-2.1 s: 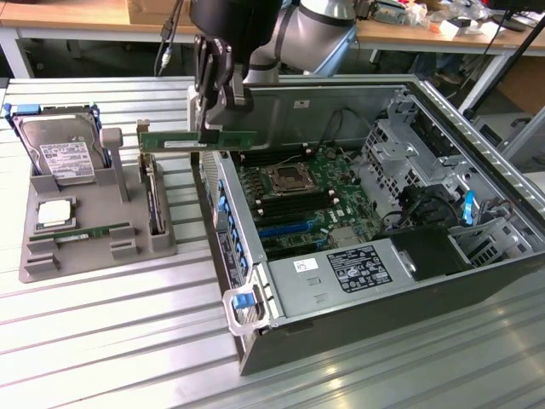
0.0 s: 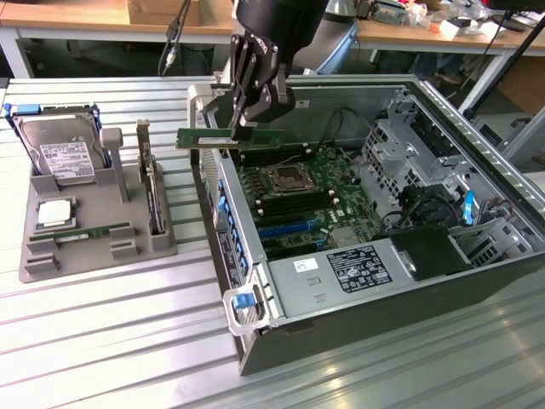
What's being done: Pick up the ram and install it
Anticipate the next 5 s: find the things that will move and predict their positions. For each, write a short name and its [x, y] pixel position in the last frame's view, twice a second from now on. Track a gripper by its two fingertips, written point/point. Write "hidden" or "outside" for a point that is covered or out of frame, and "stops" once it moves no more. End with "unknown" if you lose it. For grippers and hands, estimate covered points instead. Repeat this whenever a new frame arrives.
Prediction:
green RAM stick: [231, 139] [237, 138] [244, 138] [250, 137] [258, 136] [265, 135] [272, 135] [282, 136] [291, 137] [295, 137] [300, 137]
gripper: [239, 134]/[239, 136] [246, 134]/[246, 136] [251, 133]/[252, 135] [260, 132]/[261, 134] [267, 132]/[268, 134] [271, 132]/[272, 133] [279, 131]/[280, 133] [283, 131]/[284, 132] [298, 132]/[299, 134] [302, 132]/[303, 134] [303, 132]/[304, 134]

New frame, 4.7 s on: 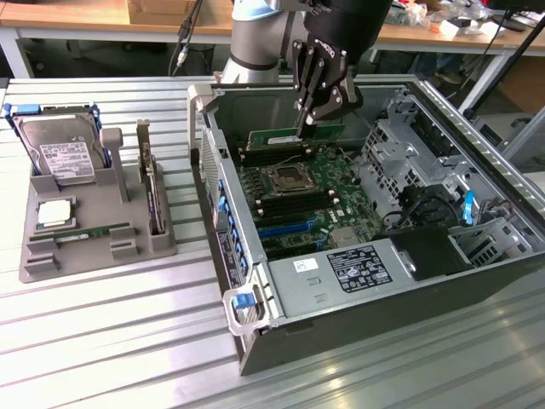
green RAM stick: [295, 137] [303, 137] [310, 136] [317, 136] [324, 135] [331, 135] [338, 135] [347, 135] [356, 135] [365, 135] [372, 134]
gripper: [302, 132]/[303, 134] [308, 132]/[309, 133] [316, 131]/[318, 133] [323, 131]/[324, 133] [328, 131]/[329, 132] [334, 130]/[335, 132] [342, 130]/[344, 132] [352, 129]/[353, 131] [363, 129]/[364, 130] [370, 128]/[371, 130] [377, 128]/[379, 129]

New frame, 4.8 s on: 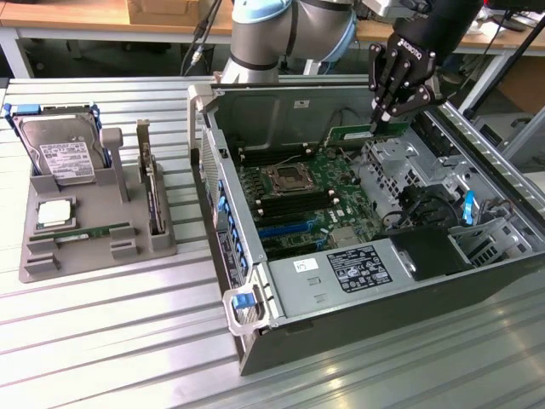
green RAM stick: [369, 134] [376, 133] [382, 133] [388, 132] [391, 132] [390, 132] [387, 134] [381, 137] [379, 140] [377, 142] [376, 145]
gripper: [374, 128]/[375, 130] [383, 128]/[384, 129] [391, 127]/[393, 129] [397, 127]/[399, 128] [396, 127]/[398, 128] [396, 126]/[398, 128] [394, 128]/[395, 129] [387, 132]/[389, 133] [383, 135]/[384, 136] [382, 137]/[383, 139] [380, 140]/[381, 142]

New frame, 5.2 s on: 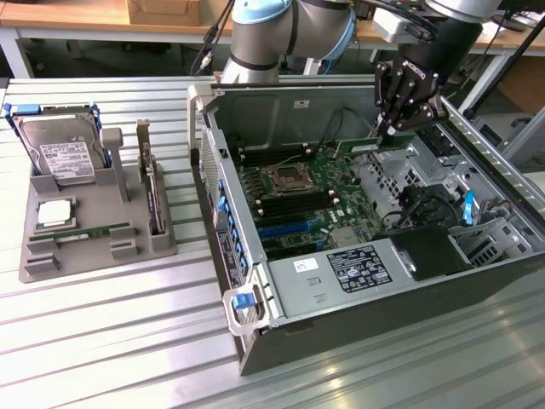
green RAM stick: [375, 146] [373, 148] [373, 149] [371, 152] [370, 154] [369, 156] [368, 159] [367, 161] [365, 163] [364, 166] [363, 168]
gripper: [380, 141]/[381, 142] [379, 143]/[380, 145] [378, 145]/[379, 146] [376, 147]/[378, 148] [375, 149]/[377, 150] [374, 152]/[375, 153] [372, 155]/[373, 156] [371, 157]/[372, 158] [370, 159]/[371, 160] [369, 161]/[370, 162] [368, 163]/[369, 165]

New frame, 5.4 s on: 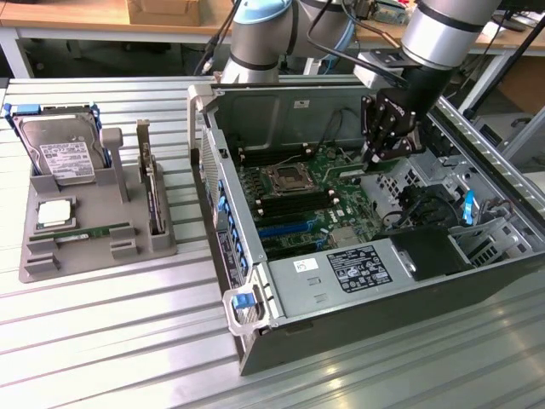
green RAM stick: [362, 170] [360, 173] [359, 176] [357, 178] [355, 181] [353, 183] [352, 185] [351, 187] [350, 188] [348, 189] [342, 188]
gripper: [366, 166]/[367, 168] [365, 169]/[366, 170] [363, 172]/[364, 173] [362, 174]/[363, 176] [360, 177]/[361, 178] [359, 179]/[360, 181] [358, 181]/[359, 183] [357, 183]/[358, 184] [356, 184]/[357, 185] [354, 185]/[355, 186] [348, 185]/[349, 187]

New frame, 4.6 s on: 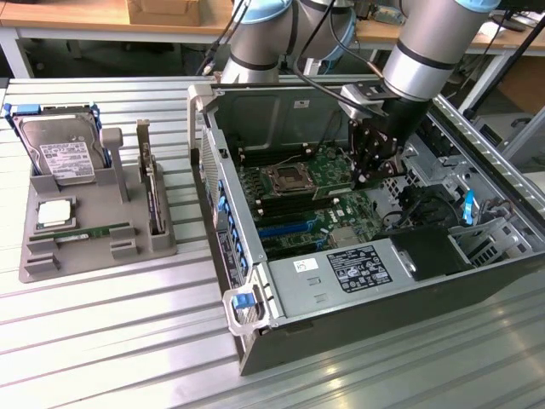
green RAM stick: [347, 189] [341, 188] [332, 189] [323, 191] [316, 193] [310, 195] [306, 196] [303, 199] stops
gripper: [353, 185]/[354, 186] [346, 185]/[347, 186] [335, 184]/[336, 186] [327, 187]/[328, 189] [321, 190]/[322, 191] [313, 192]/[314, 193] [309, 192]/[310, 193] [307, 194]/[308, 196] [306, 197]/[307, 198] stops

